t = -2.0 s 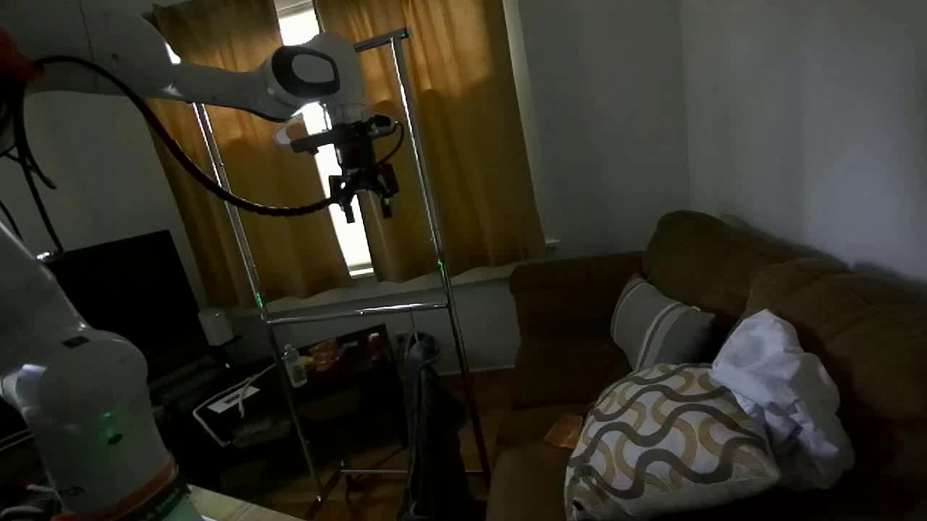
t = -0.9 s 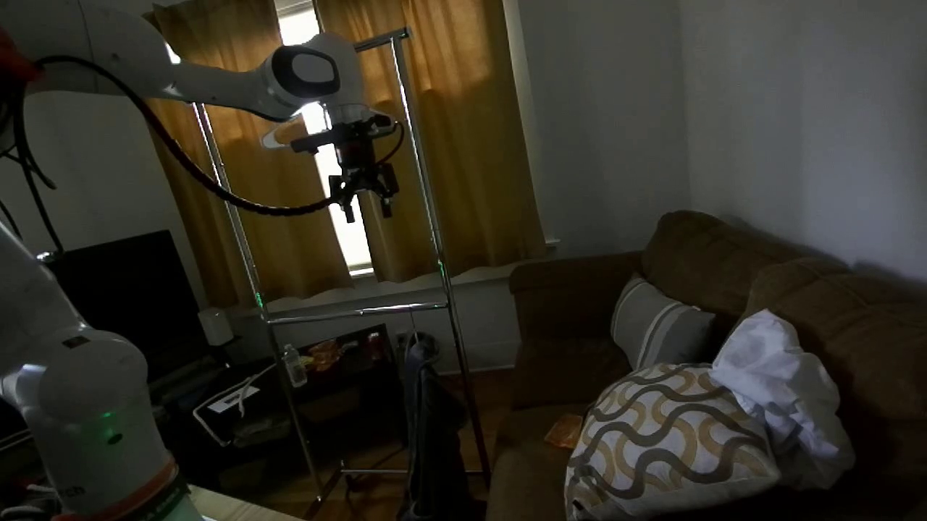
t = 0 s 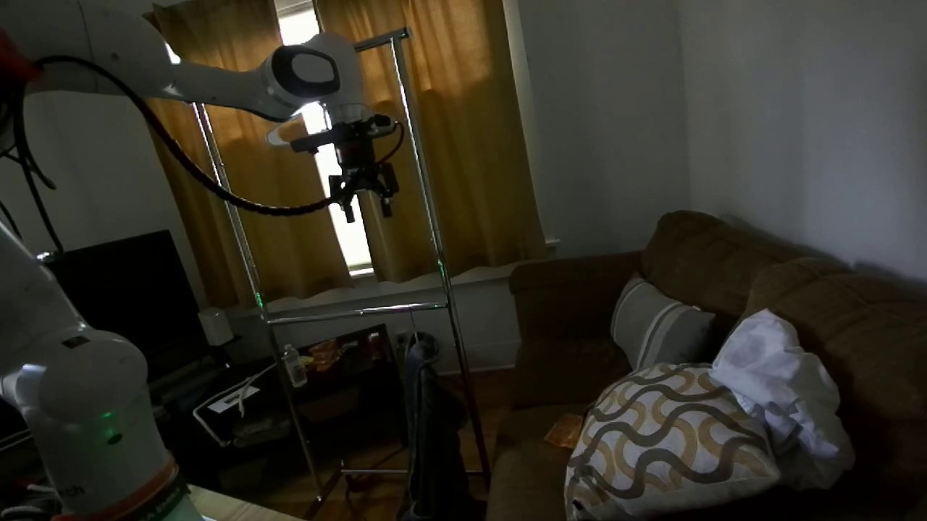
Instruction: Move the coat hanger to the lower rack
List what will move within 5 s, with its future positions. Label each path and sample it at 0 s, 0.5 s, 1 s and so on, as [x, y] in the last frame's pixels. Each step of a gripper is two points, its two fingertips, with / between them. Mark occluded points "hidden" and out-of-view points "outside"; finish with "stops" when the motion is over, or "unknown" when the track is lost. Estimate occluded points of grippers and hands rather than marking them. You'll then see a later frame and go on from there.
gripper: [387, 217]/[354, 223] [365, 196]/[334, 205] [325, 172]/[300, 186] [322, 167]/[298, 182] [311, 150]/[287, 165] [316, 128]/[293, 143] [324, 124]/[302, 138] [329, 114]/[307, 128] [327, 100]/[307, 114] [331, 100]/[310, 112] [328, 101]/[312, 109]

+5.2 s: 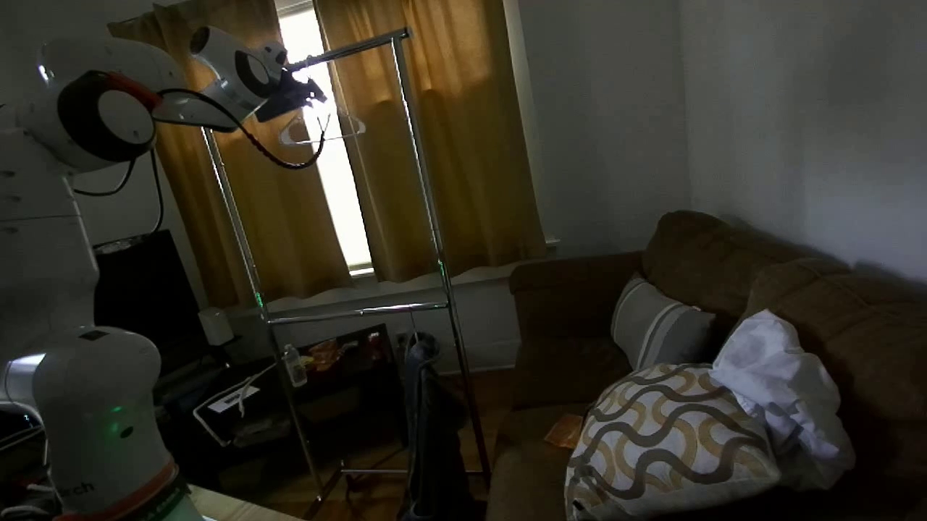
white plastic coat hanger: [322, 119] [317, 117] [314, 110] [307, 100] [303, 107] [304, 131] [309, 166] [310, 190] [310, 207] [311, 222] [311, 256]
gripper: [325, 102]/[314, 106] [318, 97]/[316, 98] [314, 88]/[312, 88] [308, 76]/[306, 77] [308, 86]/[306, 86] [314, 109]/[312, 110] [325, 149]/[323, 149] [328, 186]/[325, 186] [327, 195]/[325, 195] [330, 205]/[327, 205] [331, 247]/[329, 247]

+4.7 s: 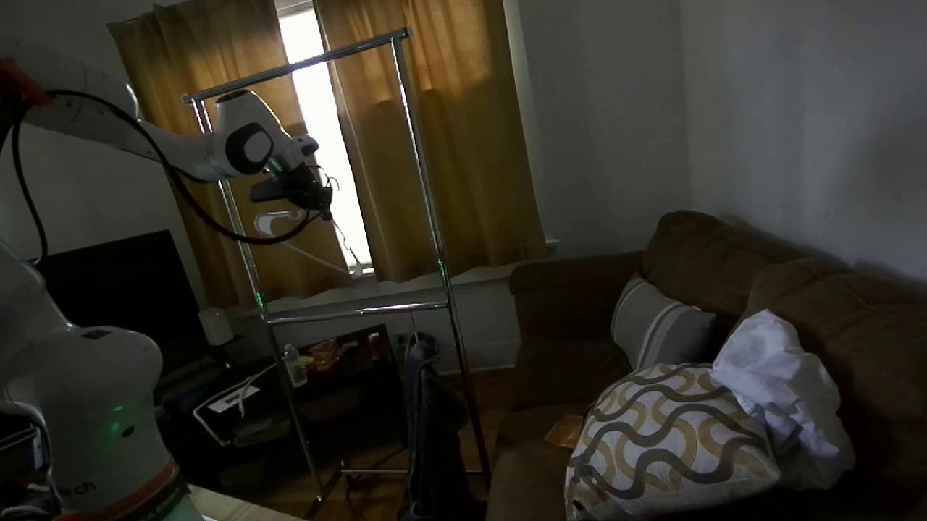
white plastic coat hanger: [311, 230] [310, 269] [317, 302] [327, 317] [344, 326] [351, 336] [353, 340] [355, 345] [358, 350] [368, 354] [378, 358]
gripper: [331, 218]/[329, 219] [331, 260]/[329, 260] [337, 290]/[334, 290] [345, 306]/[343, 306] [360, 312]/[358, 312] [367, 320]/[365, 320] [368, 322]/[367, 322] [370, 332]/[368, 332] [372, 336]/[370, 336] [378, 339]/[366, 339] [379, 331]/[356, 330]

